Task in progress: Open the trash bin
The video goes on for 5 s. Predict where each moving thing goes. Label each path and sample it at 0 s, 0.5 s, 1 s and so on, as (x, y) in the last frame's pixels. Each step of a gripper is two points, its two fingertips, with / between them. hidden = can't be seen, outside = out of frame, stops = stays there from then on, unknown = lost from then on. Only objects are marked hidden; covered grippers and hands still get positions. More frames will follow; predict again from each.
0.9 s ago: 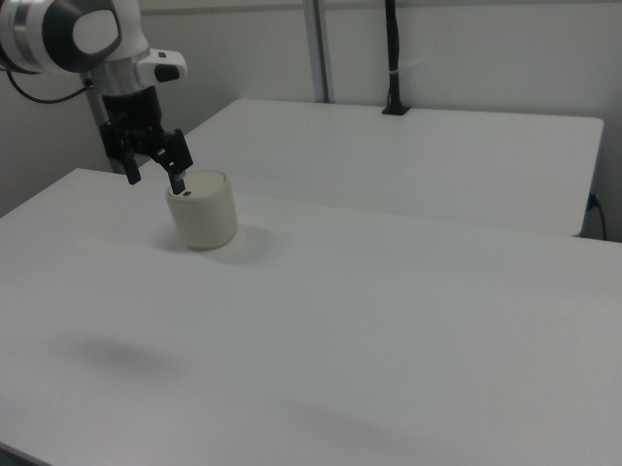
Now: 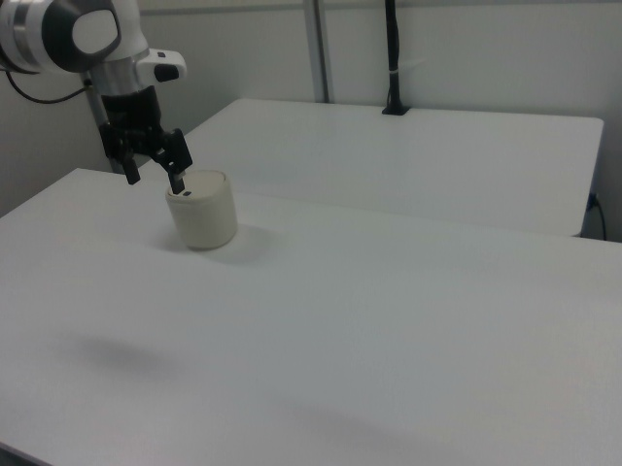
cream trash bin lid: (197, 183) (197, 183) (197, 183) (197, 183) (197, 183) (197, 183) (197, 183) (197, 184) (198, 175) (199, 163) (199, 154)
gripper: (179, 191)/(138, 183) (179, 191)/(138, 183) (187, 188)/(142, 185) (189, 168)/(179, 167) (186, 155)/(186, 155) (186, 170)/(186, 170) (191, 182)/(191, 181) (189, 188)/(189, 188) (196, 172)/(196, 172) (197, 149)/(196, 149) (170, 152)/(163, 146)

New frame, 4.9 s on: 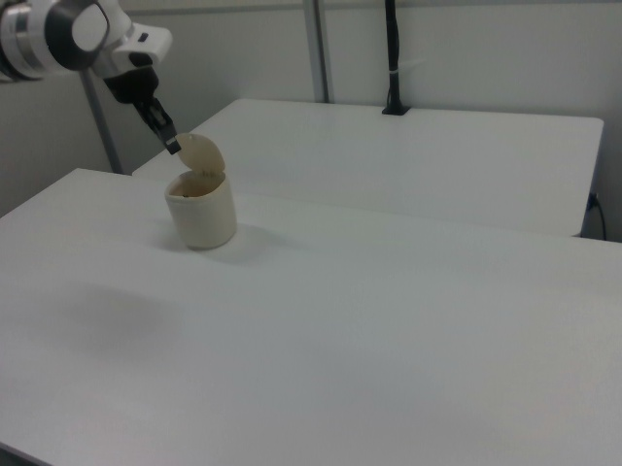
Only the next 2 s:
gripper: (177, 151)/(175, 148) (159, 170)/(136, 157) (175, 170)/(138, 158) (181, 175)/(144, 159) (195, 171)/(155, 160)

